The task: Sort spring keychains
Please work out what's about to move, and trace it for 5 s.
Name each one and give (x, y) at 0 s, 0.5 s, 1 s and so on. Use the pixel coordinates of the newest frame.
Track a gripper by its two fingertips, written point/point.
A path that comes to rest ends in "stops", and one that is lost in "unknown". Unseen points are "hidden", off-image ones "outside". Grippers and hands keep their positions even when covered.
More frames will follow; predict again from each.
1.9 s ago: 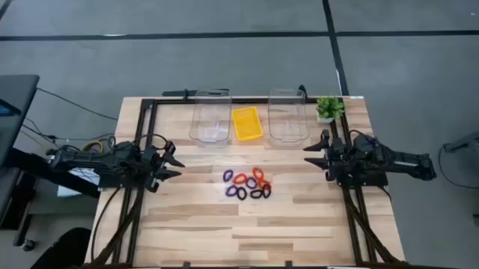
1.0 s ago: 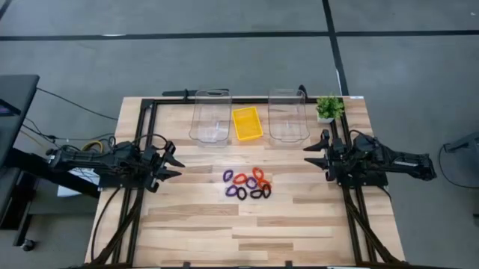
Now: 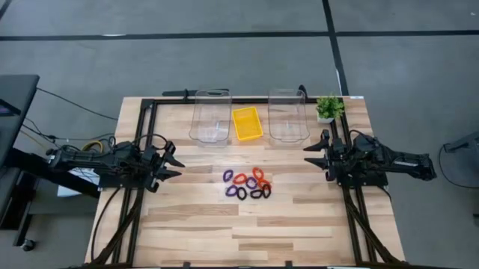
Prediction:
robot's left gripper: (185, 167)/(182, 173) (185, 167)/(182, 173) (185, 167)/(182, 173) (185, 167)/(182, 173) (179, 162)/(176, 169) (185, 162)/(182, 169) (198, 154)/(197, 162) (205, 154)/(204, 161) (217, 161)/(216, 168) (225, 159)/(224, 167) (221, 162)/(221, 169)
robot's right gripper: (304, 159)/(303, 150) (304, 159)/(303, 150) (304, 159)/(303, 150) (304, 159)/(303, 150) (304, 159)/(303, 150) (304, 159)/(303, 150) (304, 159)/(303, 149) (305, 157)/(304, 148) (317, 176)/(312, 167) (296, 171)/(294, 162) (289, 167)/(289, 157)

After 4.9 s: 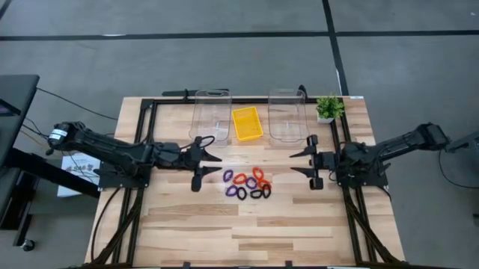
robot's right gripper: (290, 167)/(289, 157) (281, 173)/(280, 164) (268, 178)/(268, 169) (258, 177)/(257, 169) (258, 171)/(259, 163) (258, 172)/(258, 165) (257, 172)/(257, 165) (257, 171)/(258, 167) (257, 171)/(257, 168) (253, 169)/(254, 166) (249, 162)/(249, 159)

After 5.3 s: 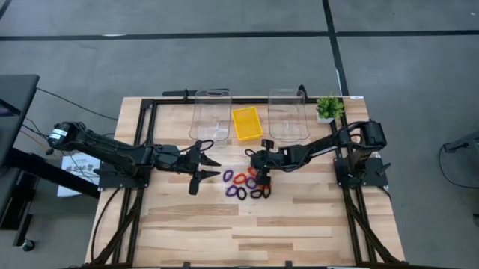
red spring keychain: (253, 171) (253, 171) (252, 171) (252, 171) (251, 170) (251, 168) (251, 158) (250, 140) (249, 122) (244, 123) (243, 125)
robot's right gripper: (254, 164)/(254, 161) (254, 168)/(254, 165) (255, 168)/(255, 166) (254, 169)/(254, 166) (252, 167)/(253, 164) (252, 165)/(252, 164) (252, 154)/(252, 153) (250, 121)/(250, 120) (248, 116)/(249, 114) (248, 117)/(250, 113) (240, 138)/(241, 133)

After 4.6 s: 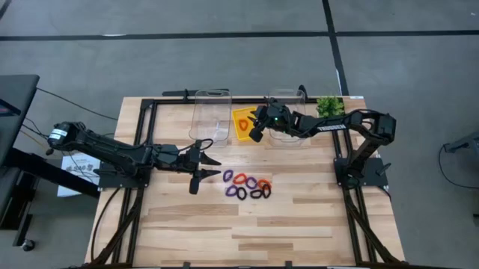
red spring keychain: (239, 179) (239, 179) (239, 179) (239, 179) (240, 179) (240, 175) (241, 170) (242, 163) (246, 146) (250, 130) (251, 131)
robot's left gripper: (221, 165)/(221, 171) (221, 165)/(221, 171) (221, 164)/(221, 171) (221, 164)/(221, 171) (221, 164)/(221, 171) (221, 164)/(221, 171) (221, 164)/(221, 171) (221, 164)/(221, 171) (222, 163)/(221, 170) (223, 159)/(222, 167) (223, 152)/(223, 160)
robot's right gripper: (248, 117)/(250, 113) (239, 147)/(240, 141) (242, 174)/(242, 169) (236, 176)/(236, 171) (240, 177)/(240, 172) (241, 173)/(241, 172) (241, 172)/(241, 171) (244, 157)/(244, 156) (252, 124)/(252, 123) (251, 120)/(252, 119) (251, 126)/(251, 123)

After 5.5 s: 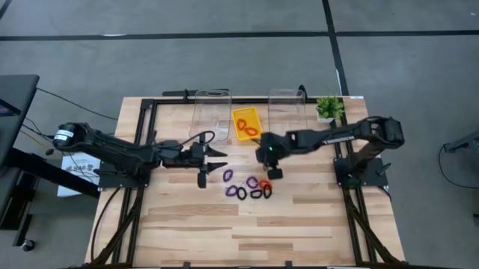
red spring keychain: (265, 185) (265, 185) (265, 185) (265, 185) (265, 185) (265, 183) (264, 182) (260, 177) (254, 159) (248, 141) (244, 128)
robot's right gripper: (259, 163)/(259, 160) (262, 182)/(261, 179) (262, 185)/(262, 181) (264, 185)/(264, 177) (263, 185)/(263, 178) (261, 188)/(261, 182) (261, 185)/(261, 184) (260, 181)/(260, 181) (253, 162)/(253, 162) (246, 127)/(246, 127) (244, 125)/(246, 122)

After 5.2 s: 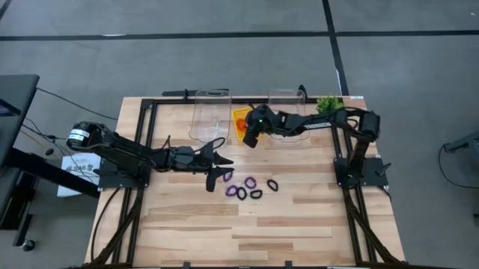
robot's left gripper: (234, 163)/(234, 169) (234, 163)/(234, 169) (234, 163)/(234, 169) (234, 165)/(234, 172) (234, 171)/(234, 177) (241, 175)/(240, 181) stops
robot's right gripper: (244, 127)/(247, 122) (249, 139)/(250, 134) (265, 170)/(266, 166) (277, 175)/(278, 171) (276, 182)/(276, 177) (277, 193)/(276, 188) (272, 189)/(272, 185) (273, 190)/(272, 186) (273, 188)/(273, 188) (273, 191)/(273, 190) (276, 193)/(276, 193)

